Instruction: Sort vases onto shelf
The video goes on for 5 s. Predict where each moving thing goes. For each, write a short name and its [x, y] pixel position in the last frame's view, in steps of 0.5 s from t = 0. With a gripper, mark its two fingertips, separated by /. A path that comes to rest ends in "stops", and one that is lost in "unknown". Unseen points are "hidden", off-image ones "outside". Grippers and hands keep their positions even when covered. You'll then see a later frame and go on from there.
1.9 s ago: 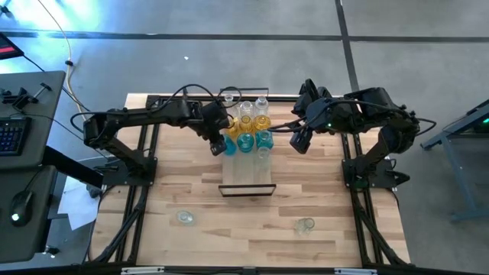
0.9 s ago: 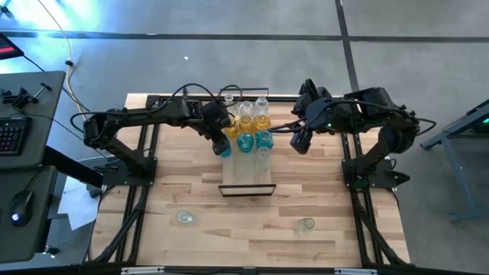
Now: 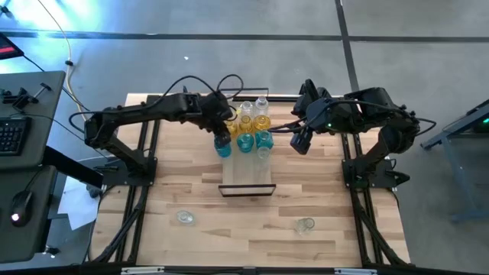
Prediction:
robot's left gripper: [226, 126]/[230, 133] [202, 135]/[202, 136] [206, 149]/[206, 149] [214, 150]/[214, 150] [214, 148]/[214, 148] [216, 147]/[216, 147] [219, 145]/[219, 145] [220, 143]/[220, 143] stops

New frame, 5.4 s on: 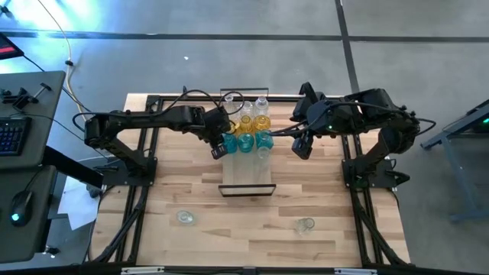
robot's left gripper: [223, 141]/[223, 141] [212, 149]/[212, 149] [196, 152]/[196, 152] [190, 152]/[190, 152] [190, 154]/[190, 154] [192, 153]/[192, 153] [194, 155]/[194, 155] [191, 155]/[191, 156] [187, 156]/[187, 156] stops
robot's right gripper: [285, 132]/[290, 121] [286, 134]/[290, 124] [283, 140]/[288, 130] [299, 201]/[305, 191] [310, 218]/[316, 209] [309, 215]/[316, 206] [308, 230]/[320, 216] [303, 226]/[318, 212] [299, 229]/[315, 216] [301, 230]/[317, 219] [298, 229]/[313, 219]

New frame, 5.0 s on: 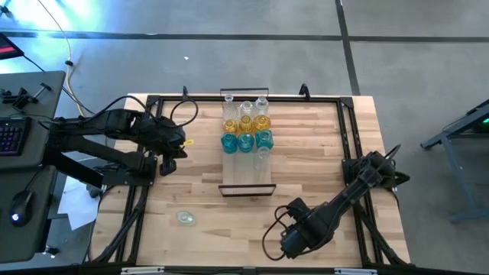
robot's right gripper: [298, 229]/[313, 219] [294, 231]/[308, 221] [295, 233]/[309, 223] [294, 233]/[309, 223] [295, 232]/[309, 222] [293, 235]/[307, 225] [297, 234]/[307, 225] [302, 230]/[303, 229] [301, 227]/[302, 227] [290, 227]/[290, 227] [269, 210]/[269, 210]

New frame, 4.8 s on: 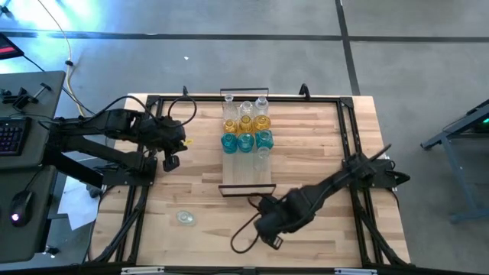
clear glass vase: hidden [253, 196] [246, 183] [241, 172] [236, 160] [243, 160] [238, 170] [239, 165] stops
robot's left gripper: [187, 148]/[187, 148] [186, 146]/[186, 146] [186, 144]/[186, 144] [186, 144]/[186, 144] [187, 142]/[187, 142] stops
robot's right gripper: [280, 222]/[280, 222] [263, 190]/[263, 190] [260, 179]/[260, 179] [258, 154]/[258, 154] [247, 150]/[247, 150] [252, 151]/[252, 151] [244, 159]/[244, 159] [242, 156]/[242, 156] [246, 154]/[246, 154] [245, 156]/[245, 156] [245, 160]/[245, 160]

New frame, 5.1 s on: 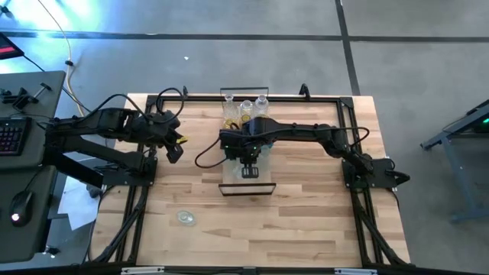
robot's left gripper: [187, 139]/[187, 139] [187, 139]/[187, 139] [187, 139]/[187, 139] [187, 139]/[187, 139] [187, 140]/[187, 140] [183, 166]/[183, 167] [180, 191]/[179, 198] [177, 213]/[175, 226] [179, 221]/[177, 236] [184, 229]/[182, 244] [189, 230]/[188, 244]
robot's right gripper: [245, 160]/[245, 159] [245, 160]/[245, 158] [245, 163]/[244, 158] [245, 164]/[244, 155] [245, 161]/[245, 151] [250, 139]/[253, 129] [262, 140]/[266, 131] [264, 139]/[267, 129] stops

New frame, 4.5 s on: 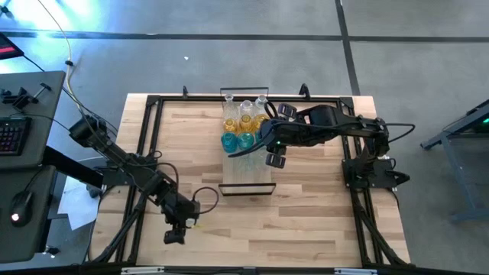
robot's left gripper: [184, 229]/[182, 244] [189, 230]/[188, 244] [191, 213]/[189, 229] [187, 205]/[182, 221] [191, 209]/[185, 225] [187, 209]/[182, 225] [190, 208]/[186, 224] [186, 210]/[183, 223] [188, 212]/[186, 224] [186, 210]/[184, 221] [185, 186]/[187, 196]
robot's right gripper: [265, 141]/[268, 131] [266, 142]/[269, 131] [267, 144]/[269, 133] [266, 148]/[269, 138] stops

